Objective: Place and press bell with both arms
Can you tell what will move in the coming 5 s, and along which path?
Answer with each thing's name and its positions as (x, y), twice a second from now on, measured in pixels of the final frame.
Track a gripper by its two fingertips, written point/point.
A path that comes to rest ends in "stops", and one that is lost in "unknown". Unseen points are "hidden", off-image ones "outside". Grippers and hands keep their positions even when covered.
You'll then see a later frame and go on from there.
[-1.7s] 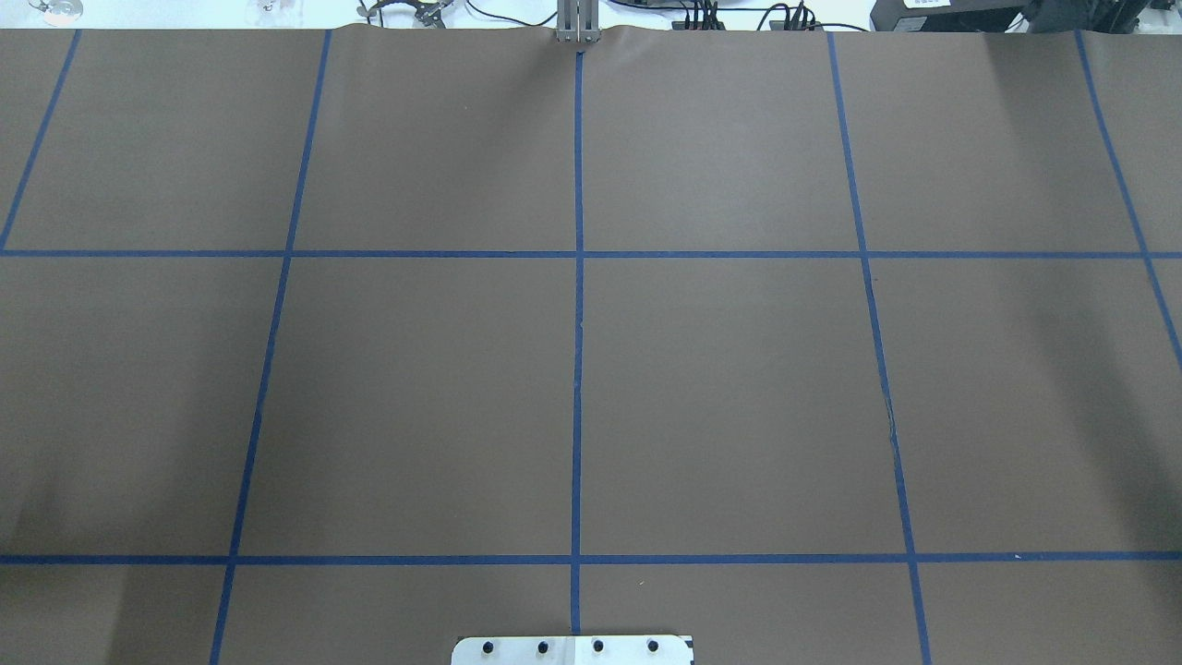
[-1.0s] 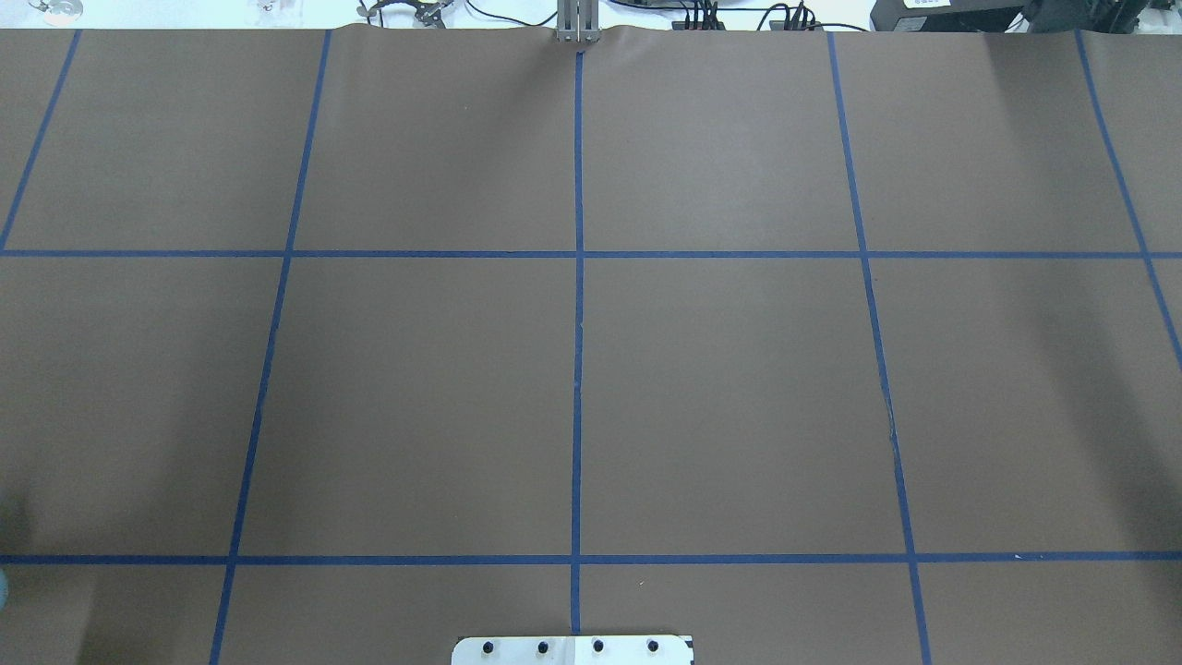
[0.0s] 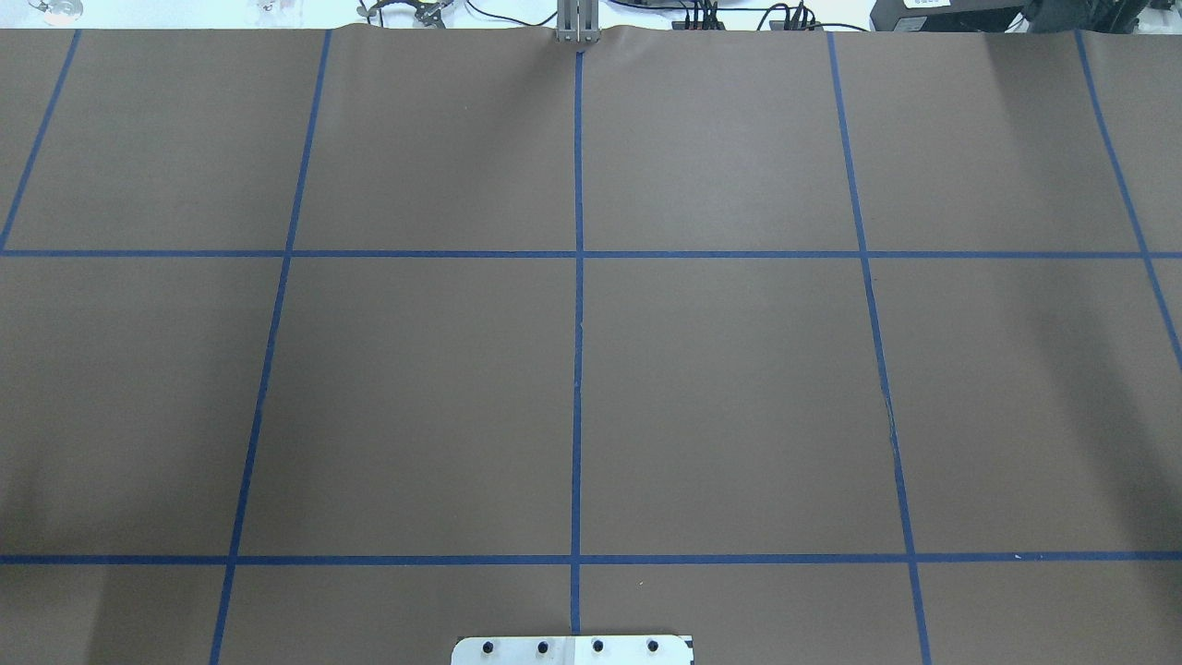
light blue bell: hidden hidden hidden hidden hidden (476, 205) (532, 221) (584, 254) (595, 273) (599, 285) (600, 289)
robot's left gripper: outside outside outside (19, 284)/(82, 257) (275, 212)/(330, 205) (454, 199)/(503, 198) (516, 214)/(563, 218) (567, 239)/(612, 248) (574, 249)/(618, 258) (580, 263)/(627, 274) (587, 237)/(651, 251)

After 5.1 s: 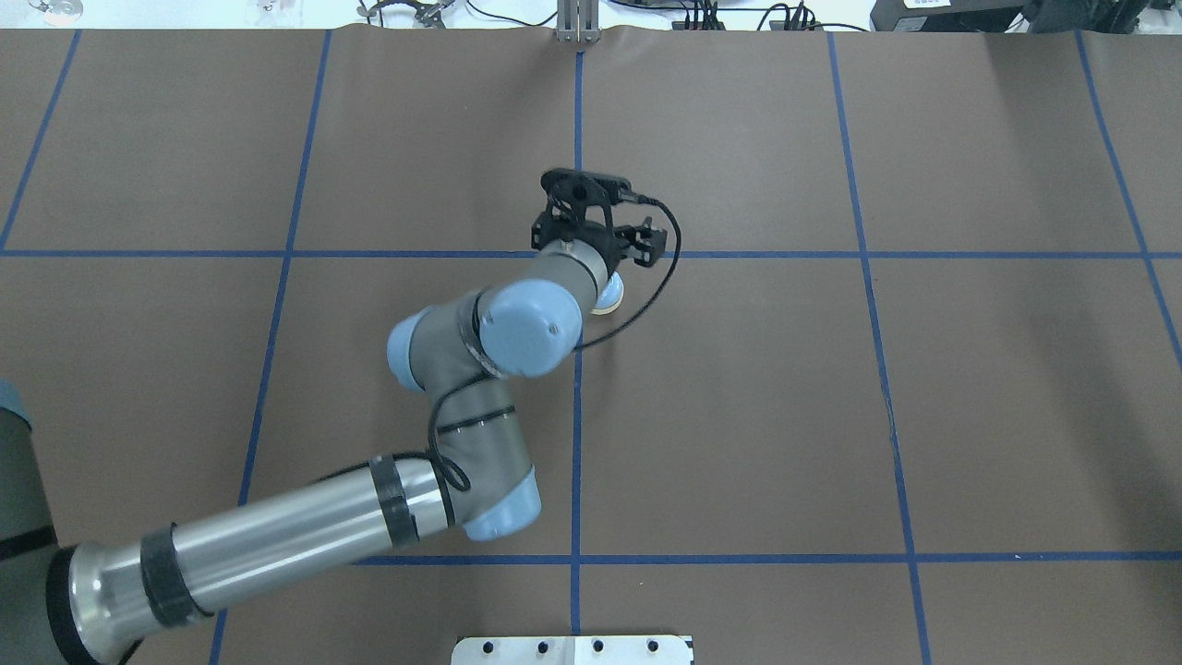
robot's left gripper: (579, 213)/(645, 225) (465, 89)/(531, 100) (326, 87)/(388, 104) (213, 103)/(275, 122) (129, 120)/(193, 139) (118, 127)/(181, 147) (118, 128)/(181, 148) (118, 128)/(181, 149) (119, 128)/(182, 149) (119, 128)/(182, 149) (103, 131)/(167, 151)
robot's right gripper: outside outside (874, 144)/(952, 147) (698, 211)/(727, 216) (615, 237)/(615, 237) (597, 253)/(597, 253) (598, 267)/(598, 267) (600, 280)/(600, 280) (593, 274)/(593, 274) (593, 239)/(593, 239) (621, 206)/(666, 213)

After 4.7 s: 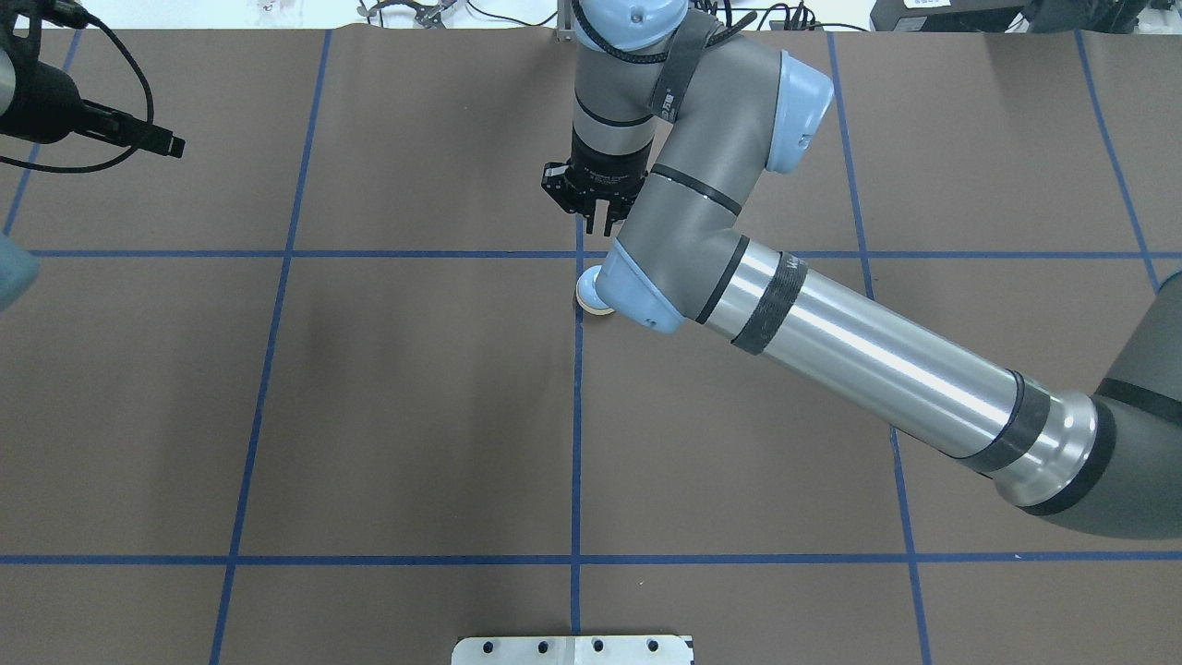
robot's left gripper: (117, 127)/(180, 148) (84, 134)/(149, 156) outside/(45, 160) outside outside outside outside outside stops
robot's right gripper: (595, 228)/(602, 229) (673, 201)/(740, 206) (864, 192)/(940, 183) (1118, 215)/outside outside outside outside outside outside outside outside

